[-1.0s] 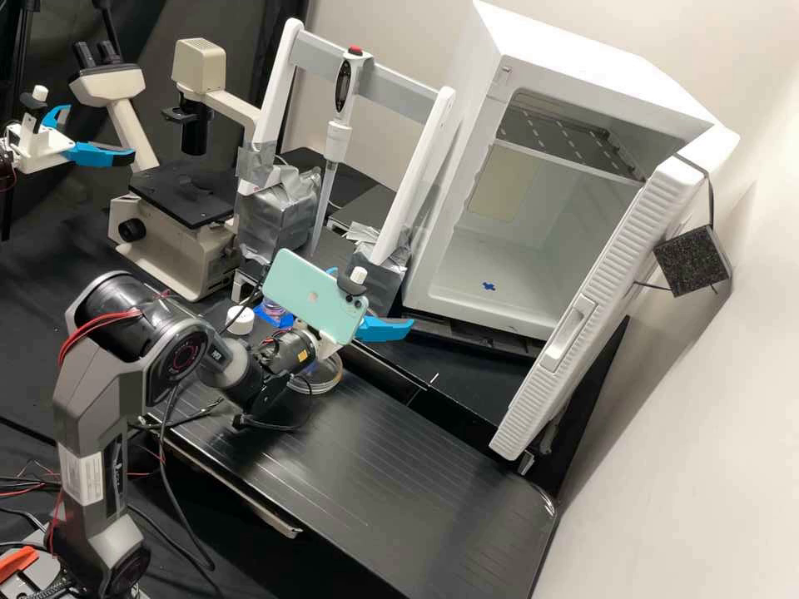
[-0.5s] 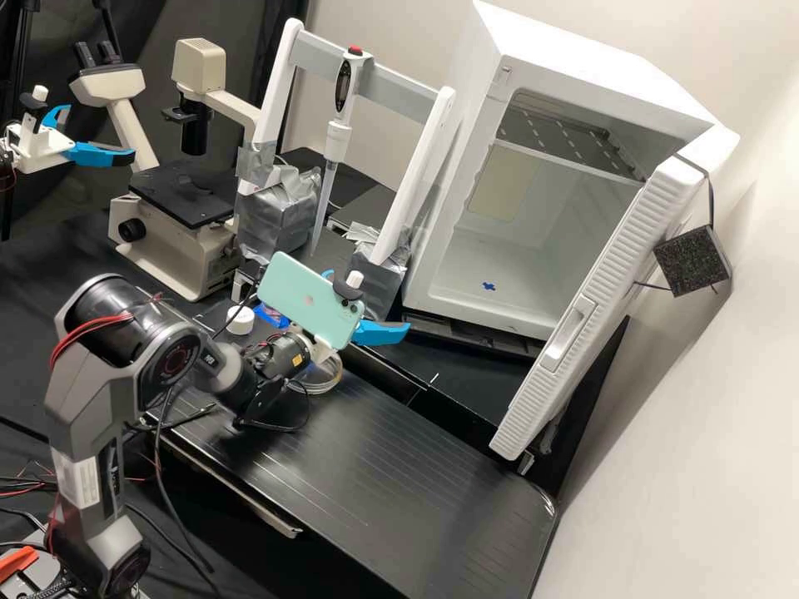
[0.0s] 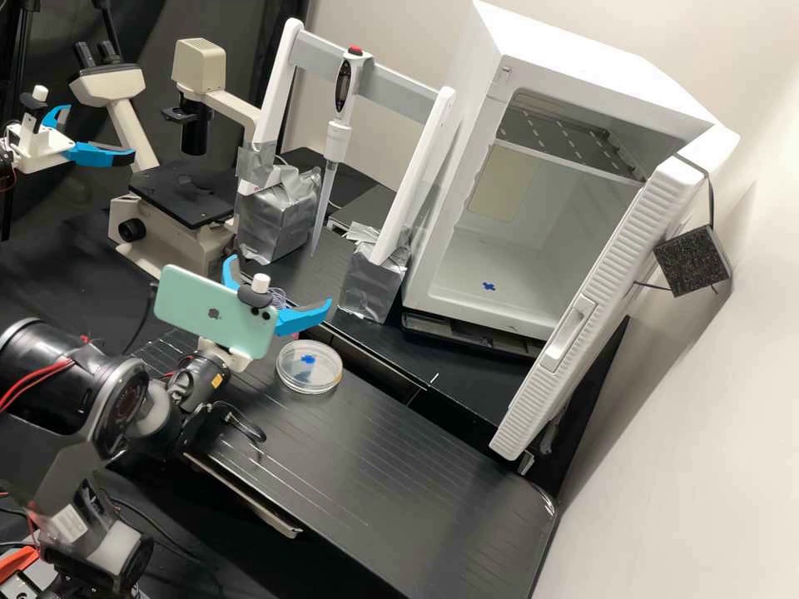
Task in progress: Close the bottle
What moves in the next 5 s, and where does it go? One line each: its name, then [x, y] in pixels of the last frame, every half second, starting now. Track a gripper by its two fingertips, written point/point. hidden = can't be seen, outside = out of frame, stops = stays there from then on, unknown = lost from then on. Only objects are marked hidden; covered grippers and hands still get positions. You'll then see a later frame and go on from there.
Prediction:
white bottle cap: hidden [240, 319] hidden hidden hidden hidden [240, 319] [240, 319] [244, 315] [260, 298] [271, 282]
robot's right gripper: [339, 305]/[243, 257] [291, 323]/[191, 291] [305, 326]/[207, 290] [272, 307]/[248, 298] [271, 307]/[248, 299] [271, 306]/[247, 297] [264, 302]/[239, 293] [262, 301]/[237, 293] [264, 302]/[240, 294] [283, 284]/[259, 275] [298, 259]/[274, 250]

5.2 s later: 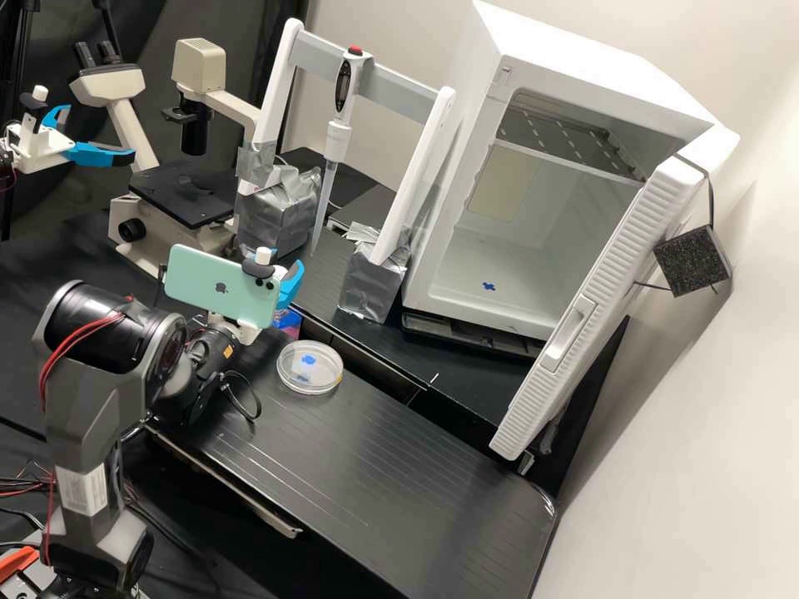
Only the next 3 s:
white bottle cap: [276, 276] [277, 282] [273, 288] [276, 287] [277, 289] stops
robot's right gripper: [299, 264]/[276, 255] [299, 272]/[277, 263] [296, 277]/[273, 268] [298, 278]/[276, 270] [300, 278]/[278, 269] [332, 299]/[239, 262] [336, 302]/[241, 261]

